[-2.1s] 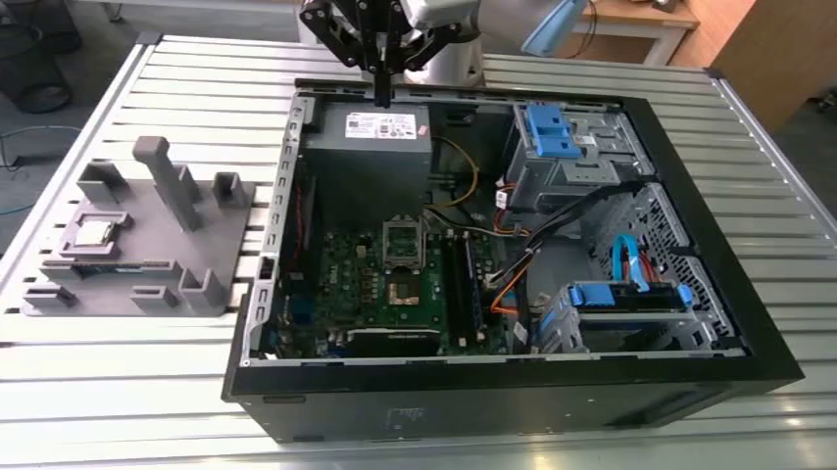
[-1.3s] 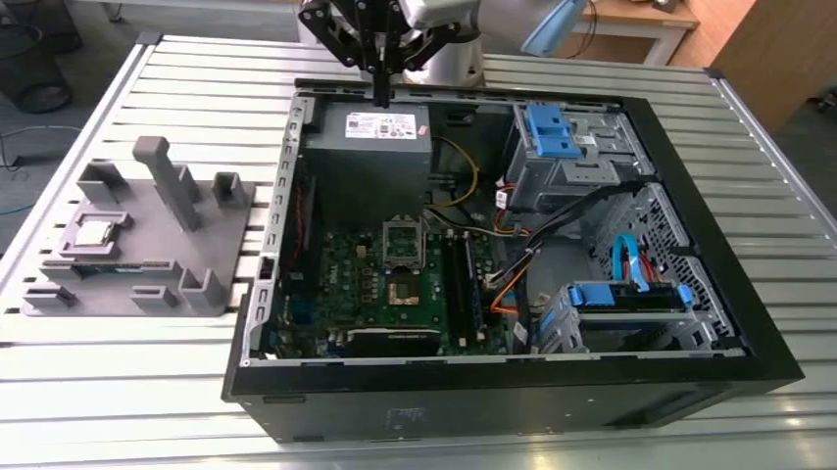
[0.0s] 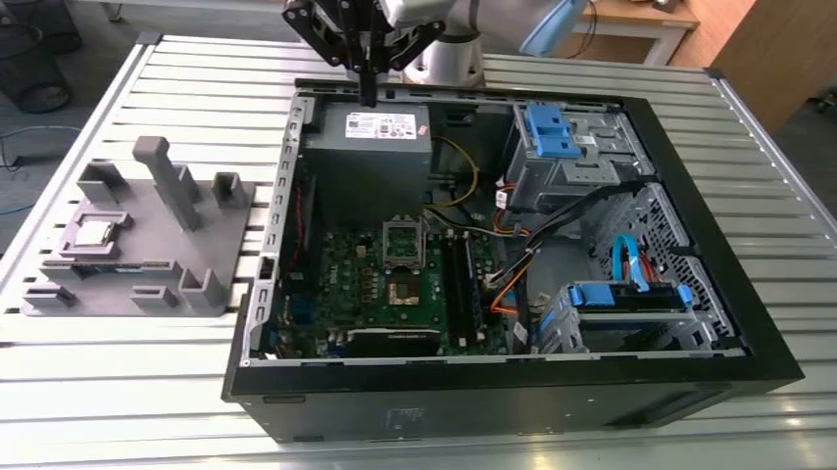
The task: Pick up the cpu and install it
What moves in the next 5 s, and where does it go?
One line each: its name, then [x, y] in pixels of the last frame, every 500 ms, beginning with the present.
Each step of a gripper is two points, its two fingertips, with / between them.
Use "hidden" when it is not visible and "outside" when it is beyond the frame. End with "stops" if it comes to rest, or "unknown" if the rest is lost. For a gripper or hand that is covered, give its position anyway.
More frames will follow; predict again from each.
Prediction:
gripper: [369, 116]/[368, 116] [360, 116]/[359, 116] [350, 116]/[349, 116] [346, 116]/[345, 116] [345, 116]/[345, 116] [345, 116]/[344, 116] [341, 117]/[340, 117] [332, 117]/[332, 117] [326, 117]/[326, 117] stops

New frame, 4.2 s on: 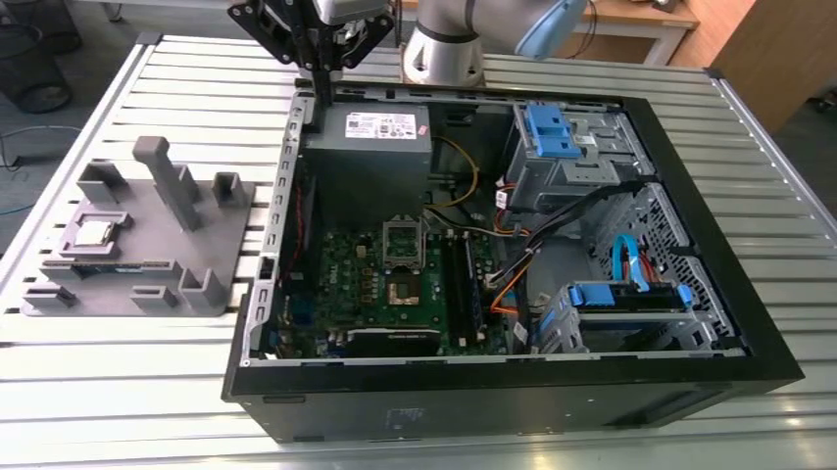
gripper: [326, 117]/[326, 117] [324, 117]/[323, 117] [324, 117]/[323, 117] [321, 117]/[320, 117] [312, 117]/[311, 117] [296, 117]/[296, 117] [279, 118]/[278, 118] [264, 118]/[263, 118] [253, 119]/[252, 119] [244, 119]/[243, 119] [233, 120]/[232, 120]

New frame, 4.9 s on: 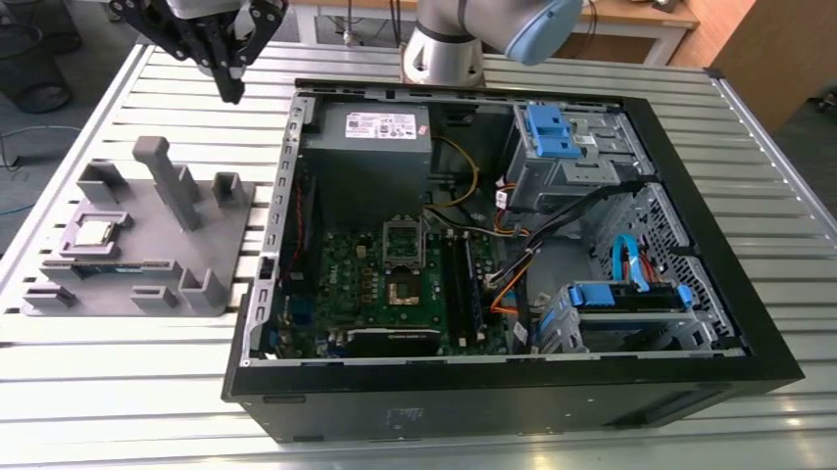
gripper: [235, 120]/[235, 120] [224, 120]/[223, 120] [211, 121]/[210, 121] [197, 122]/[196, 122] [184, 123]/[184, 123] [170, 124]/[170, 124] [156, 125]/[156, 125] [150, 125]/[149, 125] [141, 125]/[140, 125] stops

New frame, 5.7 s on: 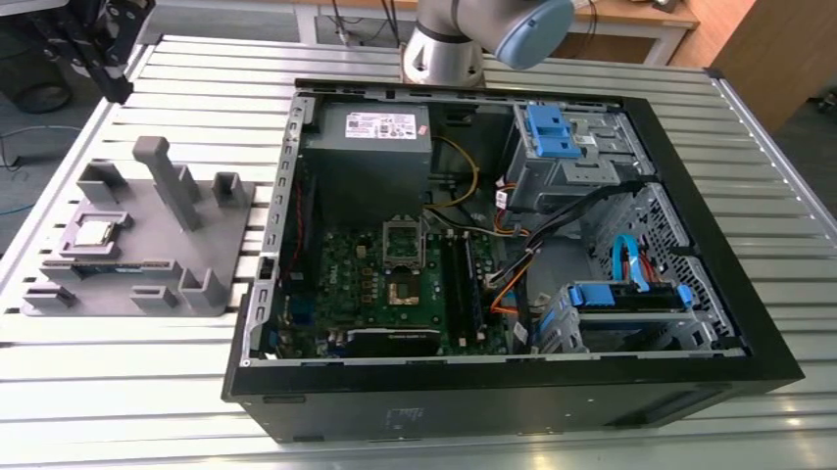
gripper: [123, 126]/[123, 126] [115, 129]/[114, 129] [105, 133]/[104, 133] [96, 139]/[95, 139] [91, 146]/[91, 146] [88, 152]/[87, 152] [83, 155]/[83, 155] stops

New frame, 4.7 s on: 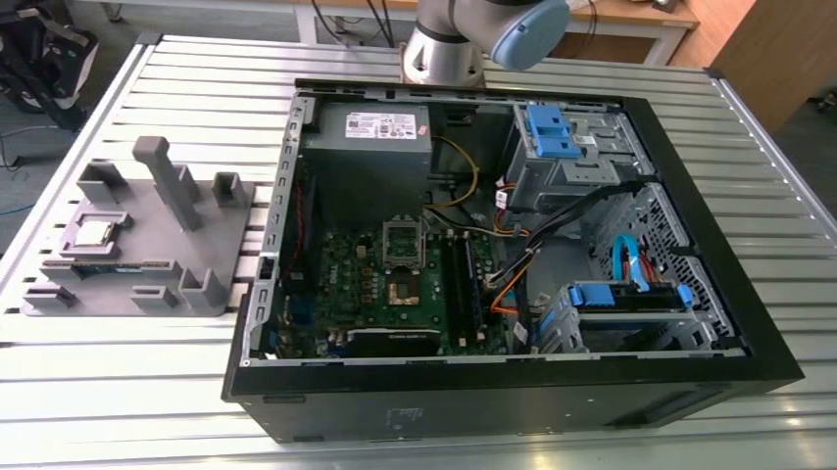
gripper: [79, 157]/[78, 157] [77, 159]/[76, 159] [73, 162]/[72, 162] [69, 166]/[68, 166] [68, 172]/[68, 172] [70, 178]/[69, 178] [69, 184]/[69, 184] [68, 190]/[68, 190] [67, 196]/[66, 196] [65, 200]/[64, 200] [64, 202]/[64, 202]

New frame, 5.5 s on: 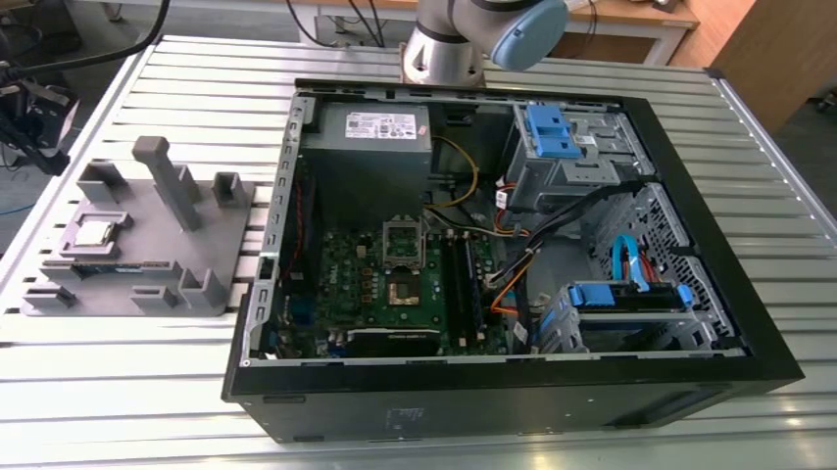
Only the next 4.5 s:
gripper: [64, 202]/[63, 202] [64, 203]/[63, 203] [64, 203]/[63, 203] [65, 204]/[64, 204] [65, 205]/[65, 205] [65, 208]/[64, 208] [66, 214]/[65, 214] [69, 221]/[68, 221] [71, 226]/[70, 226] [71, 231]/[70, 231]

